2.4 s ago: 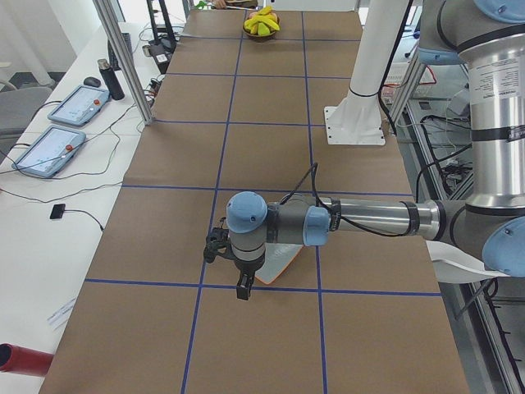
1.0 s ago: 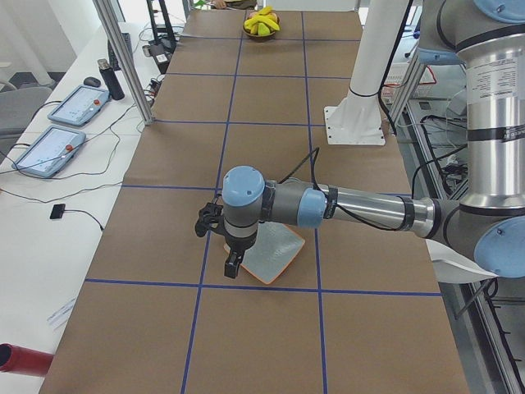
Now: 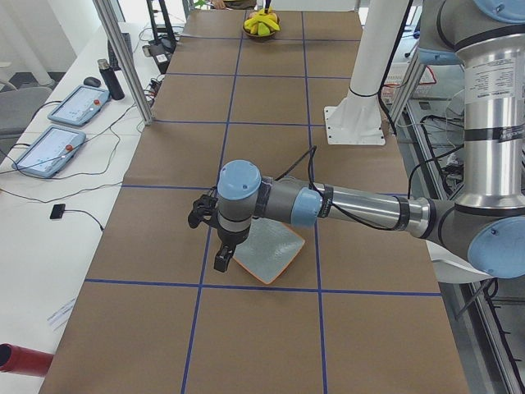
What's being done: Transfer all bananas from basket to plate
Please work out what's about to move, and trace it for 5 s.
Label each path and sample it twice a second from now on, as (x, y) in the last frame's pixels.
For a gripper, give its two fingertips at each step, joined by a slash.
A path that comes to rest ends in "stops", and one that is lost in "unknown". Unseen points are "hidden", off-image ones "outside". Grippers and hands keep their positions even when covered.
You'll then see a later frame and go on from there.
bright yellow banana: (262, 20) (262, 20) (262, 20) (262, 20) (262, 20) (262, 18) (262, 17) (256, 11) (250, 4) (240, 5) (229, 11)
robot's left gripper: (224, 268)/(237, 242) (224, 269)/(238, 242) (226, 270)/(239, 243) (226, 270)/(239, 243) (226, 270)/(239, 243) (226, 270)/(239, 244) (226, 270)/(239, 244) (226, 270)/(239, 244) (211, 249)/(227, 225) (191, 206)/(213, 186) (194, 170)/(214, 150)
robot's right gripper: (266, 15)/(267, 8) (267, 24)/(269, 16) (268, 29)/(270, 21) (271, 32)/(272, 23) (273, 31)/(274, 22) (274, 31)/(274, 26) (272, 29)/(273, 24) (269, 18)/(269, 13) (254, 9)/(254, 5) (238, 11)/(237, 7) (234, 20)/(232, 16)

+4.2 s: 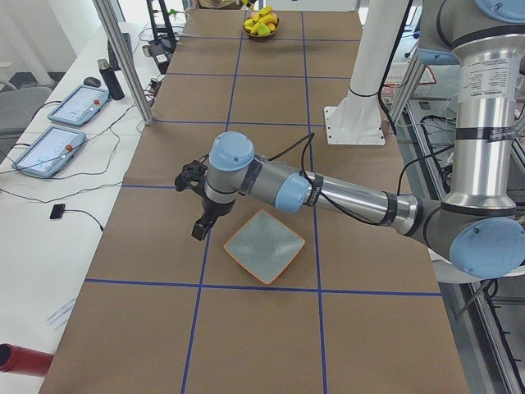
bright yellow banana: (248, 2) (237, 7) (225, 12) hidden hidden hidden (235, 60) stops
robot's left gripper: (202, 237)/(220, 214) (188, 195)/(211, 176) (196, 156)/(214, 136) (209, 109)/(221, 87) (221, 87)/(228, 64) (229, 75)/(234, 52) (233, 69)/(233, 46) (235, 69)/(234, 46) (235, 68)/(234, 47) (234, 63)/(233, 53) (234, 62)/(234, 53)
robot's right gripper: (248, 9)/(248, 4) (236, 13)/(234, 9) (233, 23)/(231, 19) (233, 38)/(231, 35) (236, 61)/(234, 58) (243, 76)/(241, 72) (250, 81)/(248, 77) (253, 81)/(251, 78) (254, 81)/(252, 77) (254, 80)/(252, 76) (257, 77)/(254, 73)

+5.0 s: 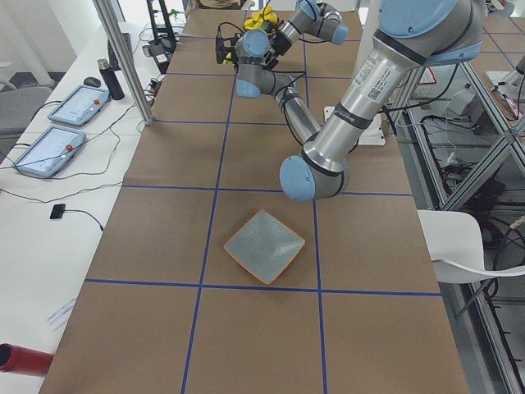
bright yellow banana: (240, 61) (239, 65) (238, 69) (239, 81) (242, 118) (250, 166) (258, 208) (259, 232) (262, 244) stops
robot's left gripper: (234, 62)/(234, 53) (234, 63)/(234, 53) (234, 66)/(233, 57) (232, 80)/(232, 70) (236, 109)/(236, 100) (238, 159)/(239, 149) (240, 210)/(242, 200) (241, 233)/(242, 223) (247, 237)/(249, 228) (251, 238)/(253, 228) (251, 238)/(254, 224)
robot's right gripper: (256, 77)/(253, 73) (263, 74)/(258, 69) (248, 65)/(244, 59) (233, 50)/(230, 44) (225, 37)/(221, 29) (227, 24)/(222, 16) (231, 19)/(224, 10) stops

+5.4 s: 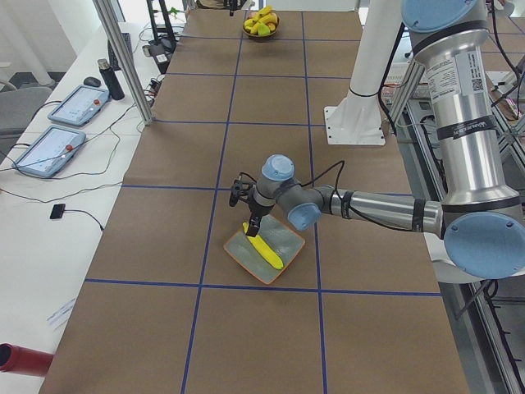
robot's left gripper: (248, 233)/(253, 212) (248, 221)/(255, 199) stops
robot's right gripper: (232, 18)/(227, 9) (243, 13)/(237, 4) (261, 9)/(253, 2) (274, 13)/(264, 7) (273, 13)/(264, 6) (273, 13)/(265, 7) (273, 13)/(265, 7) (273, 15)/(267, 10) (272, 16)/(267, 12) (268, 15)/(263, 11) (265, 10)/(260, 6)

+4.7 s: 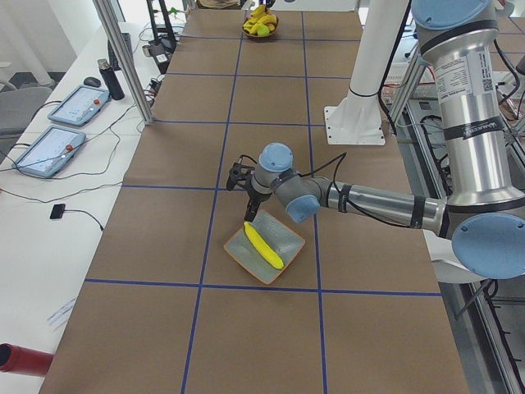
darker yellow curved banana: (259, 10) hidden hidden hidden (226, 9) (228, 18) (231, 33) (239, 46) (248, 54) (254, 58) (259, 62)
robot's left gripper: (247, 217)/(255, 195) (248, 217)/(255, 195) (246, 215)/(254, 193) (236, 196)/(244, 175) (222, 144)/(229, 122) (229, 98)/(235, 76) (240, 77)/(246, 54) (238, 69)/(241, 45) (239, 69)/(241, 45) (243, 69)/(244, 45) (244, 70)/(245, 48)
robot's right gripper: (266, 14)/(261, 10) (263, 7)/(258, 3) outside outside (234, 10)/(232, 7) (233, 24)/(231, 21) (240, 43)/(237, 41) (251, 60)/(249, 58) (259, 69)/(257, 67) (266, 73)/(263, 72) (268, 71)/(265, 70)

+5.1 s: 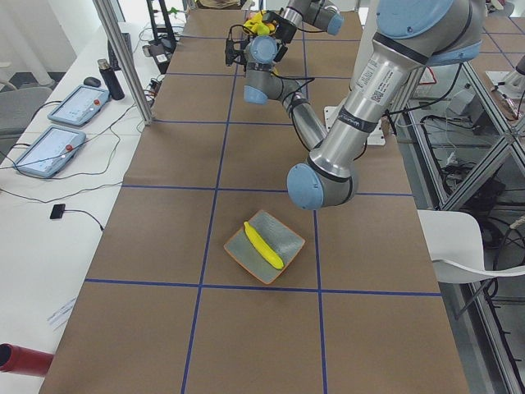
darker yellow curved banana: (261, 63) (261, 64) (262, 64) hidden hidden hidden hidden hidden (276, 170) (281, 204) (277, 227)
robot's left gripper: (245, 70)/(246, 49) (250, 68)/(251, 49) (251, 65)/(252, 54) (251, 64)/(252, 54) (251, 64)/(252, 54) (250, 68)/(251, 58) (254, 85)/(255, 75) (256, 119)/(257, 109) (263, 168)/(263, 158) (258, 207)/(258, 197) (252, 232)/(252, 223)
robot's right gripper: (268, 71)/(265, 70) (268, 71)/(265, 70) (268, 70)/(265, 70) (269, 70)/(265, 69) (271, 64)/(263, 63) (256, 56)/(250, 54) (231, 47)/(228, 42) (230, 32)/(226, 24) (237, 20)/(231, 11) (240, 13)/(233, 5) (240, 12)/(233, 4)

